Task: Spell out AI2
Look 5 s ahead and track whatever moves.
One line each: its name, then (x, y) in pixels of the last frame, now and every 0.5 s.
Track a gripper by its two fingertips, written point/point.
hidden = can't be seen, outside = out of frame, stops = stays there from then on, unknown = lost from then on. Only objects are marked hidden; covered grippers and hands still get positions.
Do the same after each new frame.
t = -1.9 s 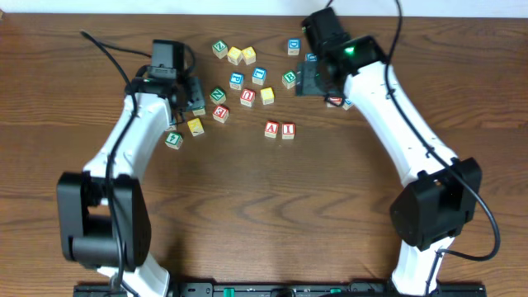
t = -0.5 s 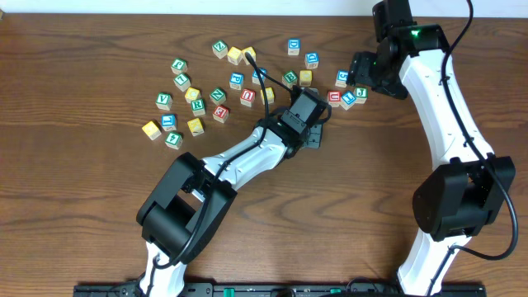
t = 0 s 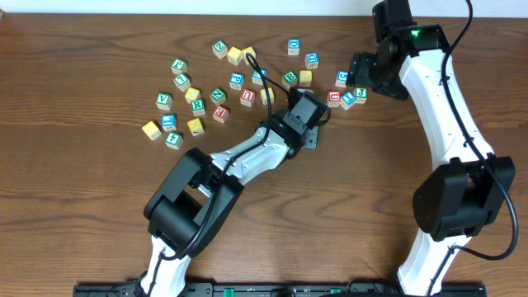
robot's left gripper: (297, 123)/(305, 124) (294, 122)/(309, 125) (291, 111)/(307, 115) (243, 111)/(254, 112) (237, 113)/(247, 113) (238, 106)/(248, 105) (245, 116)/(254, 114) (248, 119)/(258, 117) (254, 122)/(263, 121) stops
robot's right gripper: (353, 81)/(387, 90) (353, 80)/(388, 90) (352, 81)/(389, 91) (346, 108)/(350, 109) (320, 123)/(320, 123) (315, 129)/(315, 129) (311, 133)/(311, 133) (306, 130)/(306, 130) stops

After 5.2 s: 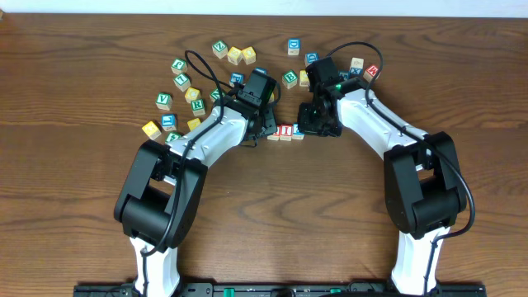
robot's left gripper: (256, 125)/(266, 124) (256, 127)/(266, 126) (255, 126)/(265, 125) (235, 112)/(245, 110) (229, 110)/(239, 108) stops
robot's right gripper: (306, 129)/(309, 129) (307, 130)/(313, 131) (313, 127)/(317, 127) (306, 108)/(306, 108) (297, 111)/(297, 111) (299, 118)/(299, 118) (296, 121)/(296, 121) (295, 119)/(295, 119) (312, 128)/(312, 128) (310, 134)/(310, 134) (307, 135)/(308, 135)

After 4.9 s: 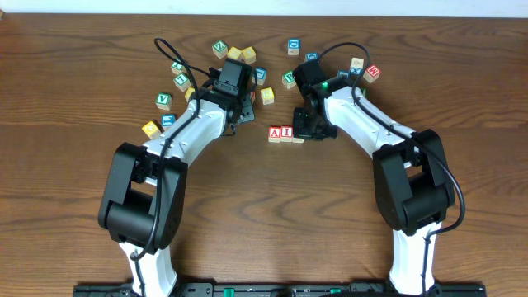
robot's left gripper: (229, 110)/(239, 108) (229, 110)/(239, 108) (214, 118)/(222, 116) (198, 122)/(205, 118) (198, 122)/(205, 118) (198, 122)/(205, 118) (198, 122)/(205, 118) (186, 90)/(196, 87) (148, 92)/(196, 83) stops
robot's right gripper: (307, 135)/(308, 135) (313, 126)/(314, 126) (284, 114)/(285, 114) (271, 135)/(271, 135) (268, 143)/(269, 142) (272, 141)/(273, 141) (273, 140)/(273, 140) (279, 106)/(291, 103) (370, 88)/(421, 94) (383, 111)/(435, 118) (391, 88)/(442, 97)

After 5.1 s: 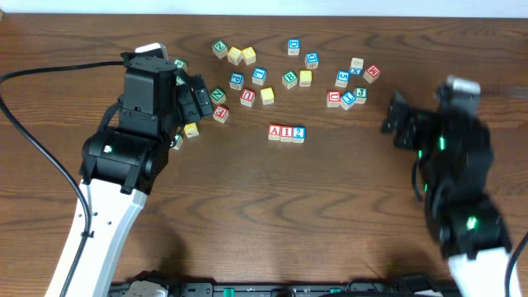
robot's left gripper: (148, 92)/(197, 83) (148, 92)/(197, 83) (148, 92)/(197, 83) (148, 92)/(197, 83) (148, 93)/(197, 84) (100, 114)/(151, 99) (121, 156)/(169, 152) (128, 169)/(175, 168) stops
robot's right gripper: (394, 94)/(444, 103) (403, 153)/(446, 164) (395, 162)/(435, 173) stops

